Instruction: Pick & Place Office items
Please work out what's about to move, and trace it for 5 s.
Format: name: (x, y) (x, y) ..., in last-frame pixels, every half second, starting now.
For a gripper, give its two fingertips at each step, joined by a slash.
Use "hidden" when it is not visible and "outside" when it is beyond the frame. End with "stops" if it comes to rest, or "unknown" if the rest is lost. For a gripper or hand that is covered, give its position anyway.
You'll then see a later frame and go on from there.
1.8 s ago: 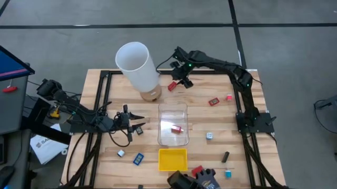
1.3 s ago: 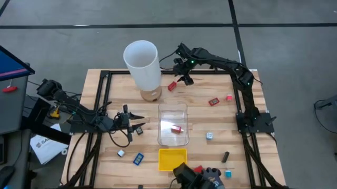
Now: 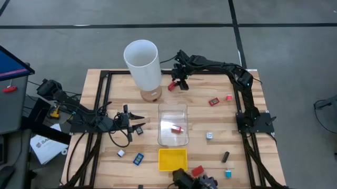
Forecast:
red stamp: (172, 86) (172, 86) (172, 87) (172, 86) (172, 87) (172, 88) (175, 90) (184, 93) (194, 96) (188, 111) (178, 119)
robot's left gripper: (145, 118)/(146, 123) (145, 119)/(146, 124) (145, 119)/(146, 124) (145, 119)/(146, 124) (145, 119)/(146, 124) (145, 119)/(146, 124) (145, 120)/(146, 125) (144, 119)/(145, 124) (139, 114)/(140, 119) stops
robot's right gripper: (174, 85)/(172, 81) (173, 85)/(173, 80) (174, 86)/(173, 80) (174, 86)/(174, 80) (173, 88)/(172, 82) (174, 89)/(174, 85) (178, 88)/(178, 86) (189, 87)/(189, 84) (200, 89)/(200, 87) (196, 112)/(196, 109) (181, 122)/(181, 119)

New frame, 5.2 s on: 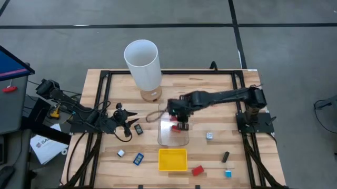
red stamp: (175, 118) (177, 121) (178, 122) (178, 126) stops
robot's left gripper: (138, 114)/(139, 118) (138, 114)/(139, 119) (138, 114)/(140, 119) (138, 114)/(140, 119) (137, 114)/(139, 119) (137, 115)/(139, 119) (139, 114)/(140, 119) (137, 125)/(138, 130) (121, 139)/(123, 143) (117, 151)/(122, 157) (119, 150)/(125, 156)
robot's right gripper: (179, 118)/(179, 115) (180, 118)/(180, 115) (181, 123)/(181, 120) (180, 125)/(181, 118) (184, 119)/(184, 113) (201, 116)/(203, 109) (214, 111)/(217, 105) (216, 111)/(220, 106) (216, 112)/(220, 107) (215, 114)/(218, 108) (213, 114)/(216, 108)

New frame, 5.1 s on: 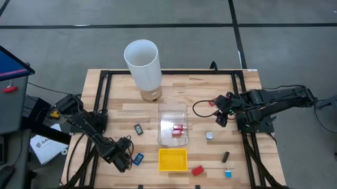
small white stamp: hidden hidden (160, 131) hidden hidden (168, 126) (167, 129) stops
robot's left gripper: (119, 151)/(124, 156) (124, 147)/(126, 151) (155, 131)/(156, 136) (165, 119)/(165, 123) (167, 124)/(167, 128) (165, 125)/(165, 128) (166, 124)/(165, 129) (166, 122)/(166, 128) (154, 143)/(153, 150) (152, 142)/(151, 149) (150, 137)/(149, 143)
robot's right gripper: (213, 114)/(216, 108) (213, 114)/(215, 108) (212, 114)/(214, 108) (212, 115)/(214, 108) (211, 114)/(214, 108) (211, 114)/(213, 107) (211, 114)/(213, 108) (214, 118)/(216, 112) (219, 146)/(223, 141) (221, 165)/(227, 163) (224, 175)/(230, 174)

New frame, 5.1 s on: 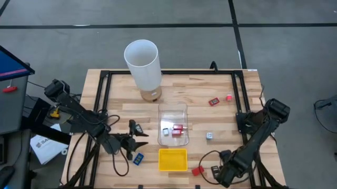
red stamp: (179, 127) (179, 127) (179, 127) (179, 127) (179, 127) (179, 127) (177, 127) (171, 127) stops
small blue stamp: hidden hidden hidden hidden hidden hidden hidden (205, 79) (203, 89) hidden (203, 89)
robot's left gripper: (149, 136)/(148, 142) (147, 137)/(146, 143) (147, 138)/(146, 145) (147, 138)/(146, 145) (147, 136)/(146, 142) (138, 124)/(138, 130) (134, 123)/(134, 129) (135, 125)/(134, 132) (138, 129)/(137, 135) stops
robot's right gripper: (227, 175)/(232, 174) (226, 175)/(232, 174) (224, 173)/(233, 171) (226, 175)/(232, 174) (219, 170)/(223, 169) (208, 143)/(211, 141) (189, 118)/(190, 116) (180, 112)/(181, 111) (198, 105)/(200, 102) (204, 92)/(213, 86) (202, 94)/(207, 86)

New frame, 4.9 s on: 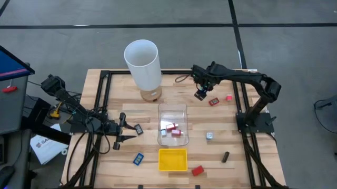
small blue stamp: (203, 89) (203, 89) (203, 89) (202, 90) (201, 90) (200, 90) hidden (201, 119) (178, 121) (167, 119) (164, 118)
robot's right gripper: (202, 94)/(208, 87) (204, 91)/(203, 82) (204, 94)/(202, 85) (204, 95)/(203, 87) (202, 95)/(201, 88) (203, 97)/(204, 94) (208, 105)/(208, 102) (198, 121)/(198, 116) (176, 126)/(175, 122) (169, 124)/(169, 120) (163, 122)/(163, 118)

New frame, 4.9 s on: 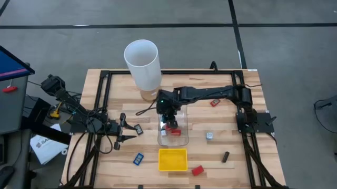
small blue stamp: (164, 118) (164, 119) (164, 121) (165, 121) (167, 123) stops
robot's right gripper: (164, 122)/(163, 118) (163, 122)/(162, 118) (164, 124)/(163, 120) (163, 125)/(163, 120) (163, 126)/(163, 120) (179, 119)/(179, 114) (200, 101)/(205, 95) (224, 92)/(231, 91) (224, 94)/(231, 91) (226, 98)/(233, 97) (225, 100)/(232, 99)

